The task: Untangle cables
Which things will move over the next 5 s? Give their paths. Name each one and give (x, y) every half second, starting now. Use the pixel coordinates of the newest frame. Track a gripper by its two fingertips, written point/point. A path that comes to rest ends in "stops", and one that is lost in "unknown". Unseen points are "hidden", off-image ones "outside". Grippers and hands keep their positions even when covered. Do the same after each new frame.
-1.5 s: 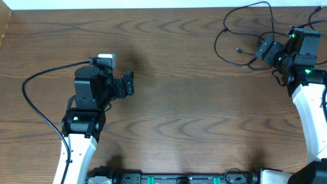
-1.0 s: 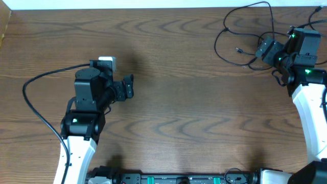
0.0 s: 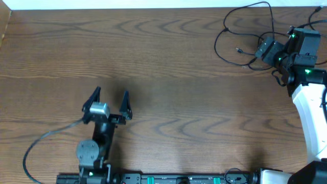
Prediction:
robot's left gripper: (100, 89)/(126, 93) (92, 102)/(118, 101) (92, 106)/(117, 105) stops
robot's right gripper: (260, 44)/(284, 56) (260, 44)/(284, 56) (260, 44)/(283, 56) (260, 44)/(284, 56) (260, 44)/(284, 56) (260, 44)/(283, 57) (259, 47)/(282, 60) (262, 54)/(286, 66) (257, 75)/(279, 82) (251, 90)/(273, 96) (244, 98)/(270, 100)

